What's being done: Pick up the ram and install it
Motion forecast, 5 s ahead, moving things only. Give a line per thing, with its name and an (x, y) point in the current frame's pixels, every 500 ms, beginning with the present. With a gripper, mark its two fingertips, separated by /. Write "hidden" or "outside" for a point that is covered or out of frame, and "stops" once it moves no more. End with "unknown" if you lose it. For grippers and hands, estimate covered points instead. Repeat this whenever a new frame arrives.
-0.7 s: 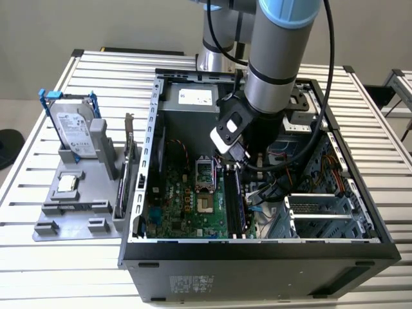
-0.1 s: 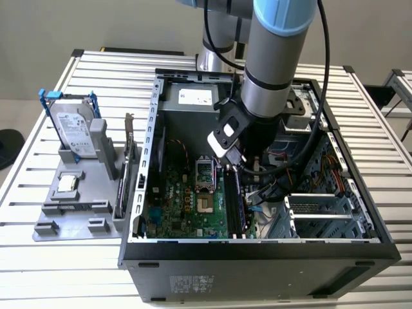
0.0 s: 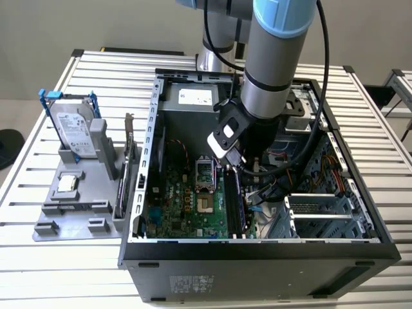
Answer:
black robot gripper: (241, 193)/(245, 193) (240, 196)/(244, 196) (239, 198)/(244, 198) (239, 198)/(243, 198) (239, 198)/(243, 198) (238, 199)/(243, 199) (238, 200)/(243, 200) (239, 198)/(243, 198) (240, 194)/(245, 194) (242, 187)/(247, 187) (244, 180)/(248, 180)

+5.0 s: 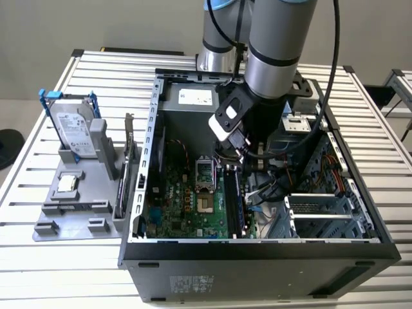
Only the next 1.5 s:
black robot gripper: (244, 180)/(248, 180) (246, 173)/(250, 173) (247, 167)/(252, 167) (248, 161)/(253, 161)

